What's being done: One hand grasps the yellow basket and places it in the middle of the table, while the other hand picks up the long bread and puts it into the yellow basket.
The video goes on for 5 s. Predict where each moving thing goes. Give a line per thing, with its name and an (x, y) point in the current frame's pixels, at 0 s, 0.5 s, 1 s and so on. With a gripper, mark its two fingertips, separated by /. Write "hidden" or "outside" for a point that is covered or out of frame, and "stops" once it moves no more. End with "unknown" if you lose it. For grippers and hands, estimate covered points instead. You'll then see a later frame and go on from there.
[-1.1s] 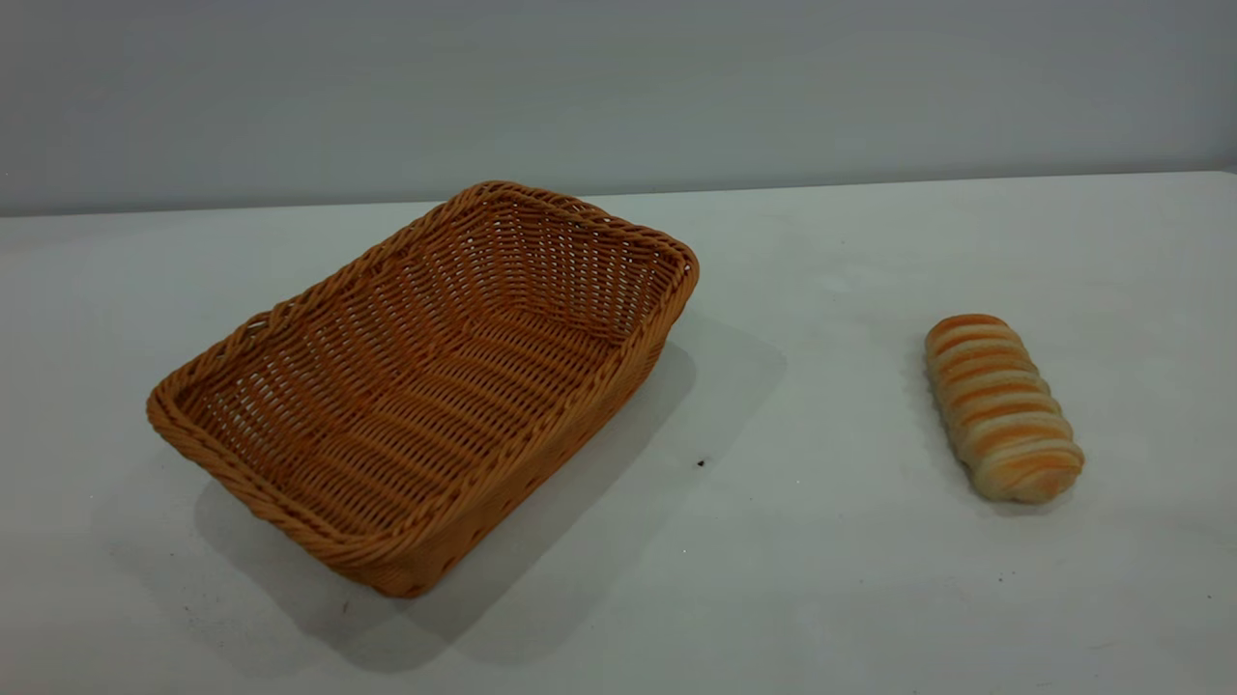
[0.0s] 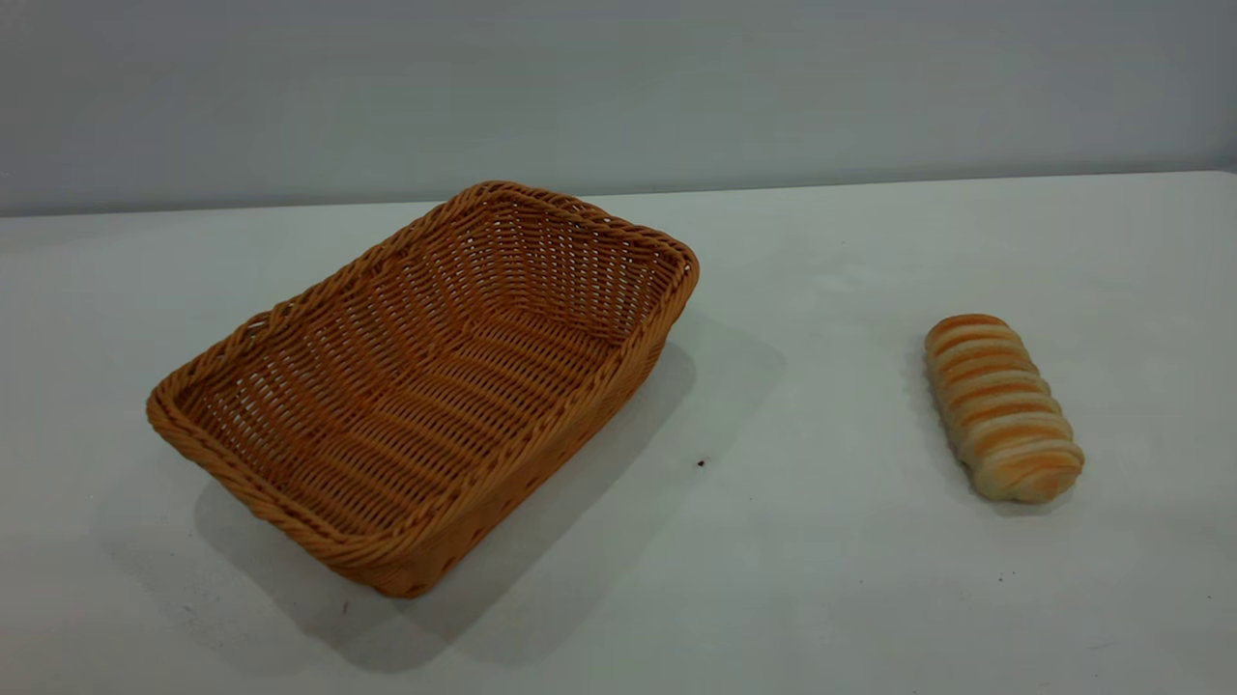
yellow-brown wicker basket: (431, 386) (431, 386) (431, 386) (431, 386) (431, 386) (482, 350) (570, 316) (599, 347) (603, 373) stops
long striped bread: (1003, 407) (1003, 407) (1003, 407) (1003, 407) (1003, 407) (1003, 407) (1003, 407) (1003, 407) (1003, 407) (1013, 393) (880, 394)
robot's left gripper: outside outside outside (101, 482)/(193, 414) (213, 549)/(293, 488) (274, 507)/(287, 495) (380, 317)/(393, 311) (414, 375)/(426, 372) (369, 364)/(445, 344) (262, 63)/(343, 41) outside
robot's right gripper: outside outside outside (978, 59)/(1055, 61) (927, 108)/(1002, 107) (927, 109)/(1002, 107) (1030, 180)/(1105, 178) (1004, 254)/(1073, 247) (977, 382)/(1041, 375) (1002, 396)/(1008, 396) (901, 197)/(907, 197)

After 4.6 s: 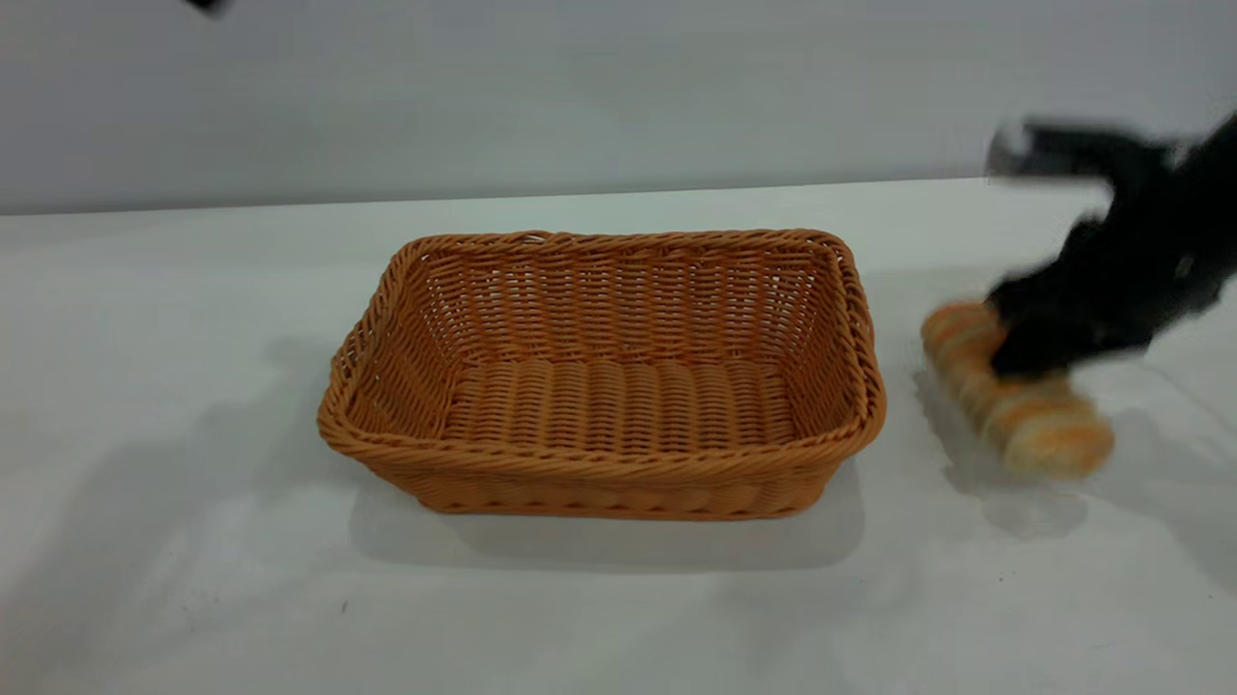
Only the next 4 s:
long striped bread: (1015, 390) (846, 395) (678, 400) (611, 402) stops
robot's right gripper: (1007, 373)/(1013, 373) (809, 226)/(818, 225) (659, 333)/(709, 314) (1135, 77)/(1209, 54) outside outside outside outside outside

